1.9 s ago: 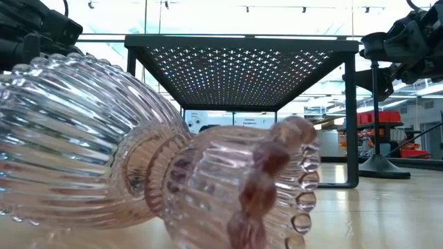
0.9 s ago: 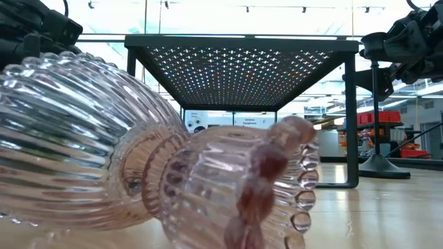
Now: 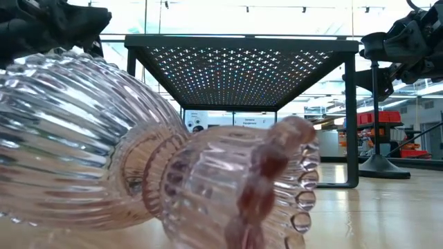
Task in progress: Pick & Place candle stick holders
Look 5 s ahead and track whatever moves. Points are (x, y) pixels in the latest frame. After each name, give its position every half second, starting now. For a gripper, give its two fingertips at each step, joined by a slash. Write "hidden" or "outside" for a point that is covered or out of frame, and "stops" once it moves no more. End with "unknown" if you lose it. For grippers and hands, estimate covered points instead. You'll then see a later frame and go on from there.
robot's left gripper: (113, 12)/(110, 8) (111, 7)/(107, 2) (118, 5)/(115, 0) outside outside outside outside outside outside outside outside
robot's right gripper: (357, 57)/(343, 79) (357, 57)/(343, 79) (357, 57)/(343, 79) (357, 57)/(343, 79) (356, 40)/(342, 66) (361, 26)/(343, 57) (366, 22)/(345, 54) stops

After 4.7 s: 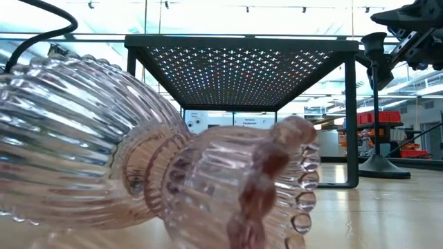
robot's left gripper: outside outside outside outside outside (91, 2)/(90, 1) outside outside outside outside outside
robot's right gripper: (368, 21)/(346, 53) (368, 21)/(346, 53) (368, 20)/(346, 53) (368, 22)/(347, 55) (368, 21)/(346, 55) (357, 22)/(342, 53) outside/(335, 19) outside outside outside outside

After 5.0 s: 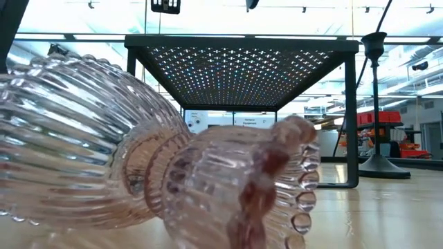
black metal candlestick holder: hidden hidden hidden hidden hidden (228, 1) (242, 2) (257, 4) hidden hidden hidden
robot's right gripper: outside outside outside outside outside (209, 5)/(210, 4) (215, 9)/(215, 9) (240, 11)/(240, 11) outside outside outside

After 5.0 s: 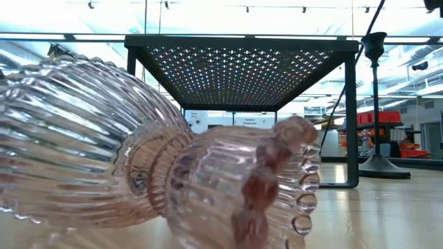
black metal candlestick holder: hidden (245, 1) (251, 10) (252, 12) (247, 14) (239, 15) (236, 15) (223, 6) (205, 9) (194, 10) (185, 11)

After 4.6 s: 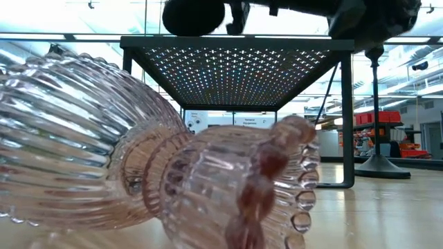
black metal candlestick holder: (192, 10) (183, 11) (175, 13) stops

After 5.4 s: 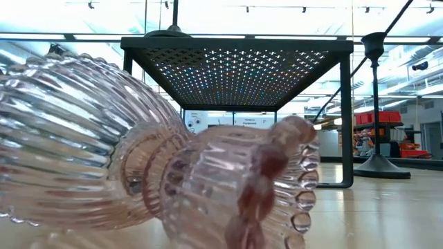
black metal candlestick holder: (377, 111) (377, 111) (377, 111) (376, 111) (374, 109) (370, 91) (368, 29) (318, 7) (253, 8) (247, 14) (246, 16)
robot's right gripper: outside (410, 44)/(409, 44) (395, 69)/(392, 78) (371, 79)/(373, 88) (364, 87)/(364, 88) (360, 66)/(360, 66) outside outside outside outside outside

